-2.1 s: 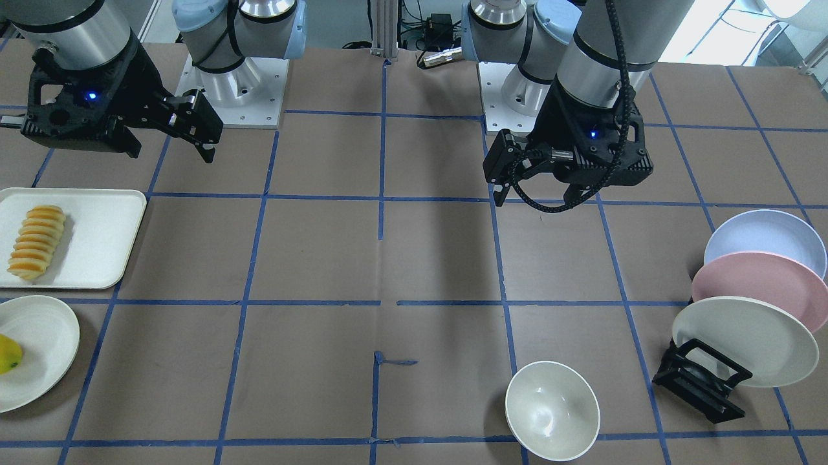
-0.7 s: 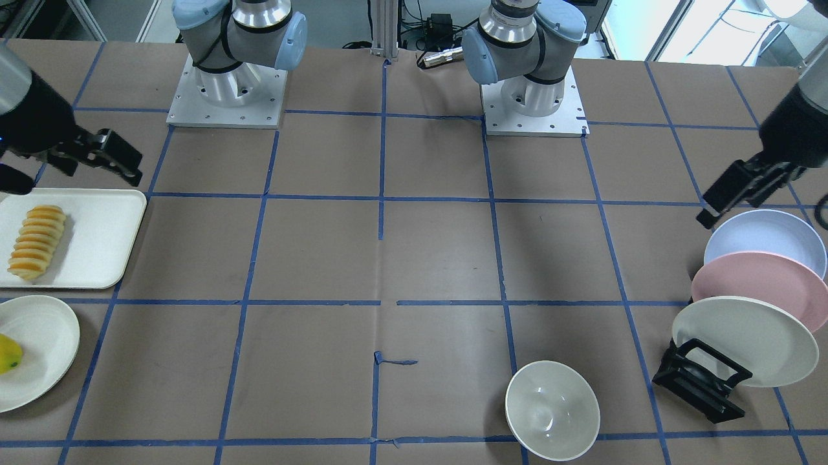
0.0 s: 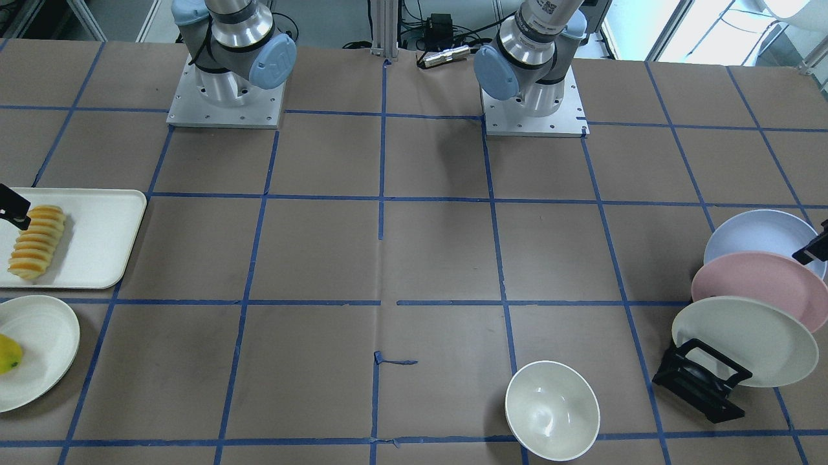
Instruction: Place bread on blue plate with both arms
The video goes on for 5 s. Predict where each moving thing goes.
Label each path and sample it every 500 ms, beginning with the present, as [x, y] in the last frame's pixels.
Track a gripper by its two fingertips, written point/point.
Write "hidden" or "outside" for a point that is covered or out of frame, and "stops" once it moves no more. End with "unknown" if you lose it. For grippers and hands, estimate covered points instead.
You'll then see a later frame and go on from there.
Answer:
ridged golden bread loaf: [38, 242] [38, 242] [38, 242] [38, 242] [36, 241] [33, 235] [30, 226] [27, 216] [50, 210] [83, 206] [116, 202]
blue plate: [766, 248] [766, 248] [766, 248] [766, 248] [766, 248] [766, 248] [766, 248] [766, 248] [765, 242] [764, 233] [763, 224]
robot's left gripper: [825, 229]/[799, 258] outside/[801, 262] outside/[815, 255] outside/[821, 255] outside outside [817, 210]/[800, 238] [801, 221]/[792, 235] [799, 227]/[797, 230] [808, 219]/[808, 219] [801, 196]/[801, 196]
robot's right gripper: [27, 224]/outside [27, 237]/outside [50, 239]/[3, 238] [55, 240]/[7, 238] [58, 240]/[13, 238] [40, 237]/[28, 237] [27, 225]/[18, 224] [30, 215]/[23, 214] [41, 200]/[34, 199] [95, 196]/[88, 195] [128, 201]/[122, 200]

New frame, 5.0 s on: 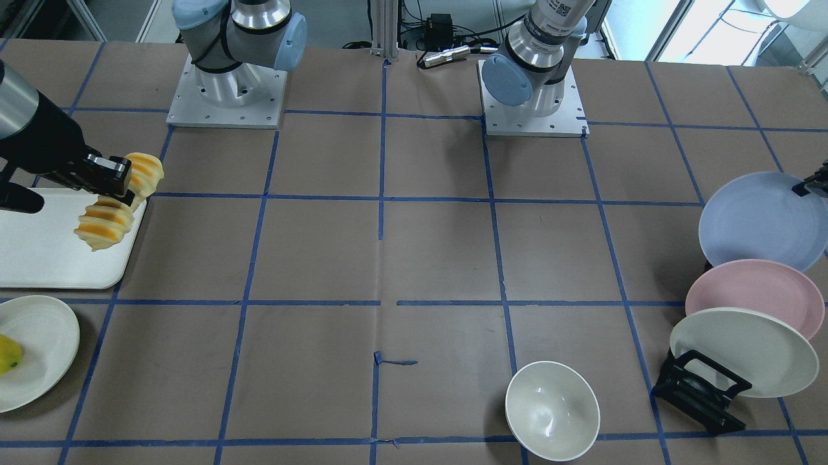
ridged golden bread loaf: [119, 201] [154, 200] [190, 198] [224, 205] [255, 220] [287, 236] [322, 261] [356, 288] [375, 302] stops
blue plate: [763, 223] [680, 237] [597, 251] [521, 268] [453, 289] [384, 310] stops
robot's left gripper: [797, 193]/[797, 193] [742, 168]/[742, 168] [652, 196]/[652, 196] [537, 264]/[537, 264] [461, 293]/[461, 293] [432, 298]/[431, 298] [477, 303]/[443, 306] [514, 262]/[463, 264] [560, 190]/[500, 190] [557, 163]/[496, 161] [553, 158]/[491, 155]
robot's right gripper: [132, 201]/[125, 200] [186, 197]/[179, 195] [210, 195]/[203, 193] [234, 201]/[227, 200] [269, 207]/[262, 206] [295, 230]/[289, 229] [334, 263]/[328, 262] [368, 288]/[362, 288] [381, 297]/[375, 297] [388, 295]/[382, 295] [401, 294]/[370, 296]

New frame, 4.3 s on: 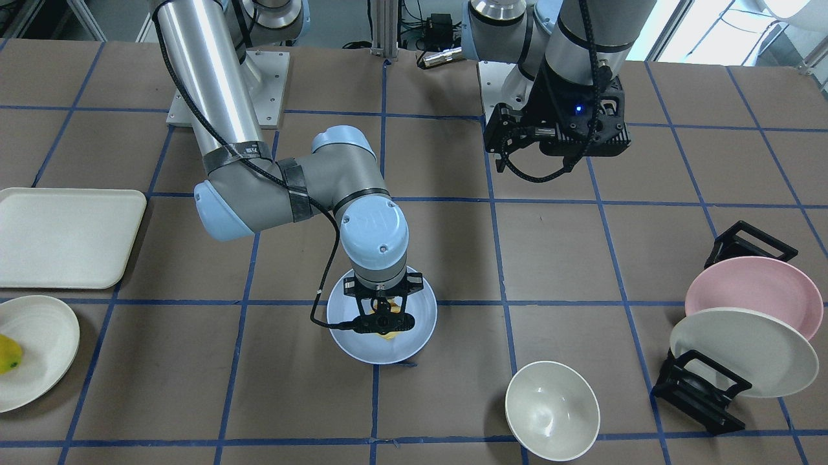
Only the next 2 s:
robot's left gripper: [563, 169]/[501, 168] [553, 158]/[491, 155] [552, 161]/[490, 158] stops
robot's right gripper: [388, 295]/[382, 295] [395, 294]/[376, 295] [408, 296]/[362, 299] [367, 294]/[314, 293] [288, 244]/[231, 234]

